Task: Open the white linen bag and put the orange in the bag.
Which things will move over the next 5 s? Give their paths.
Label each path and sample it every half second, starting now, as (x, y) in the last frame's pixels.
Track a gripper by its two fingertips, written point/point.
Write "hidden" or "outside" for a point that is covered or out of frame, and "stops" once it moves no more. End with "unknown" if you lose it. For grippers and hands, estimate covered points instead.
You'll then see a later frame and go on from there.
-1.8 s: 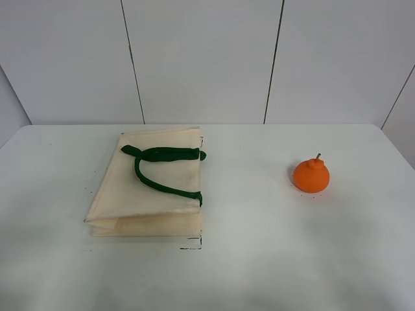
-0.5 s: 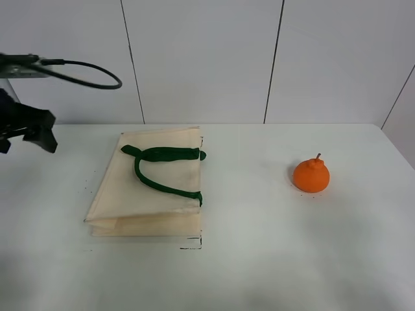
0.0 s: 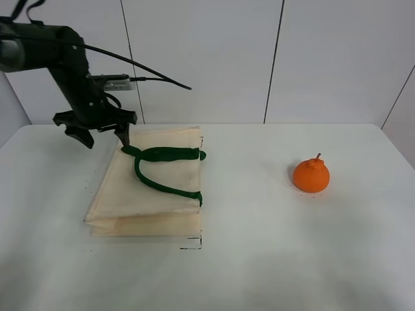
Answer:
white linen bag with green handles: (151, 183) (151, 183) (151, 184) (149, 180) (145, 170) (144, 165) (146, 165) (147, 165) (147, 164) (149, 161) (150, 161)
orange: (311, 176) (311, 176) (311, 176) (311, 176) (311, 176) (311, 176) (311, 176) (311, 176) (313, 175) (308, 140) (231, 117)
left gripper: (90, 148)/(126, 146) (124, 166)/(157, 168) (133, 176)/(147, 176) (131, 151)/(136, 151) (115, 82)/(121, 83) (106, 44)/(113, 45) (107, 44)/(115, 46) (108, 44)/(115, 46) (107, 44)/(115, 45) (104, 38)/(112, 40) (104, 37)/(112, 39)
right gripper: outside outside outside outside outside outside outside (302, 168)/(338, 166) (302, 175)/(330, 171) (305, 140)/(325, 132) (228, 117)/(249, 109)

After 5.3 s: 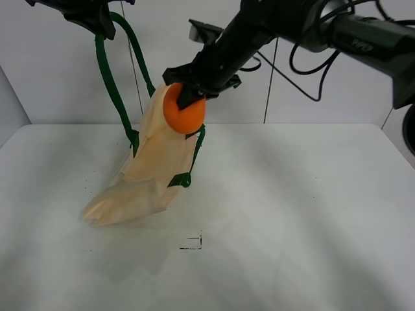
white linen bag with green handles: (150, 161) (150, 161) (156, 165) (157, 164) (157, 164) (157, 164) (157, 164) (157, 164) (157, 170) (157, 182) (158, 183)
orange: (184, 109) (164, 143) (148, 173) (149, 172) (149, 172) (149, 172) (149, 172) (149, 173) (150, 174) hidden hidden
left gripper: (104, 37)/(112, 39) (104, 37)/(112, 39) (105, 38)/(113, 40) (105, 38)/(113, 40) (105, 38)/(113, 40) (105, 38)/(113, 40) (105, 38)/(113, 40) (105, 39)/(113, 41) (118, 66)/(125, 67) (142, 126)/(155, 128) (116, 137)/(147, 139)
right gripper: (180, 109)/(202, 100) (160, 143)/(181, 136) (161, 156)/(196, 148) (221, 126)/(255, 119) (280, 115)/(315, 112) (322, 134)/(364, 131) outside outside outside outside outside

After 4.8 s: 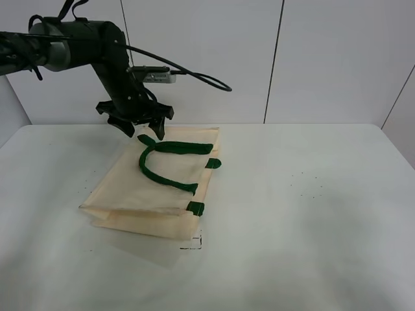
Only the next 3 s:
left gripper: (131, 137)/(161, 139) (84, 139)/(117, 139) (48, 156)/(84, 156) (0, 217)/(43, 220) outside outside outside

